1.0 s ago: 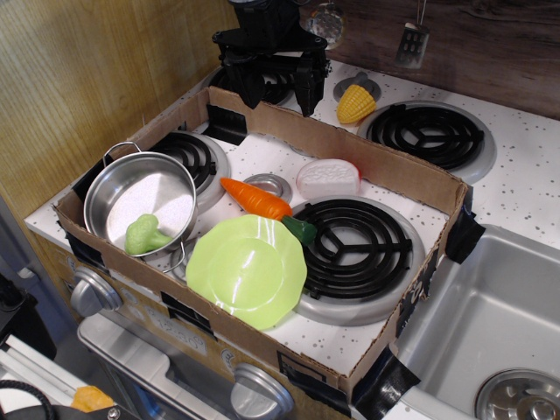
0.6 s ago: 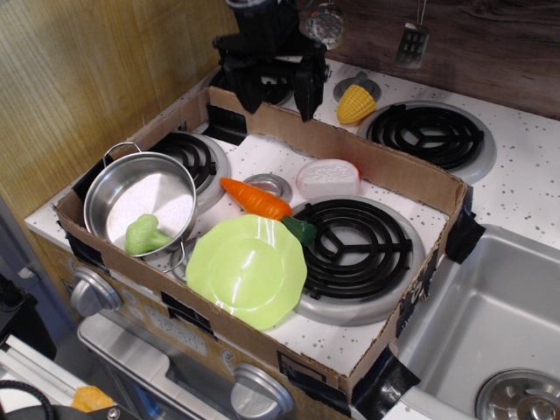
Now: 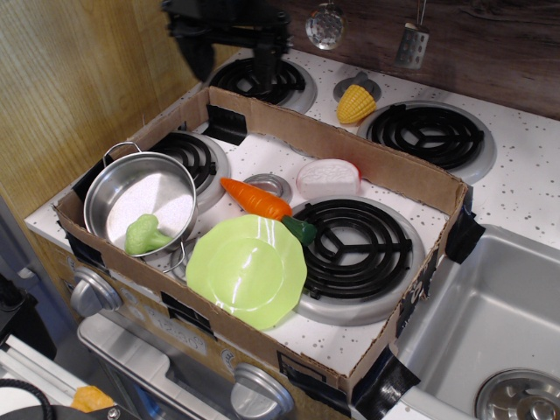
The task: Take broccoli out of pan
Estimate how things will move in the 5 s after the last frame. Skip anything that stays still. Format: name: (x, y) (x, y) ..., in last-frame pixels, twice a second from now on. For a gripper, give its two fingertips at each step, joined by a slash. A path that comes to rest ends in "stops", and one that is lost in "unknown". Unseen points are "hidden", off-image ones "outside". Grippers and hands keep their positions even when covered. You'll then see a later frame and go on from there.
green toy broccoli: (145, 235) (145, 235) (145, 235) (145, 235) (145, 235) (147, 232) (150, 229) (145, 238) (143, 239) (160, 143) (196, 68)
black robot gripper: (202, 81)/(265, 87) (160, 113)/(226, 117) (122, 147)/(191, 152) (111, 180)/(181, 178) (115, 214)/(185, 208) (120, 225)/(188, 218) (121, 236)/(189, 227) (118, 249)/(177, 236) (116, 250)/(173, 237) (132, 146)/(189, 148) (172, 69)/(226, 81)

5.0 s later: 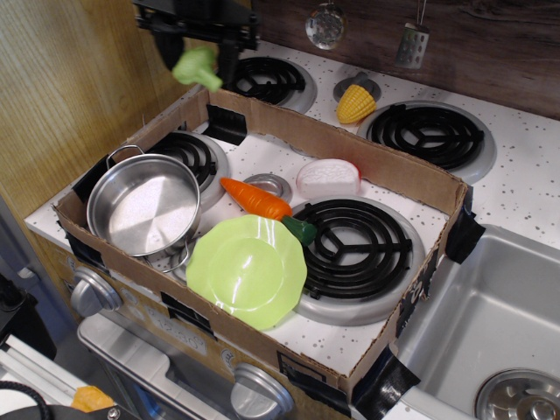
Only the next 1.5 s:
green toy broccoli: (196, 68) (221, 110) (229, 131) (255, 152)
black robot gripper: (172, 69)/(226, 81) (199, 113)/(248, 119) (207, 136)/(255, 140) (214, 148)/(268, 150)

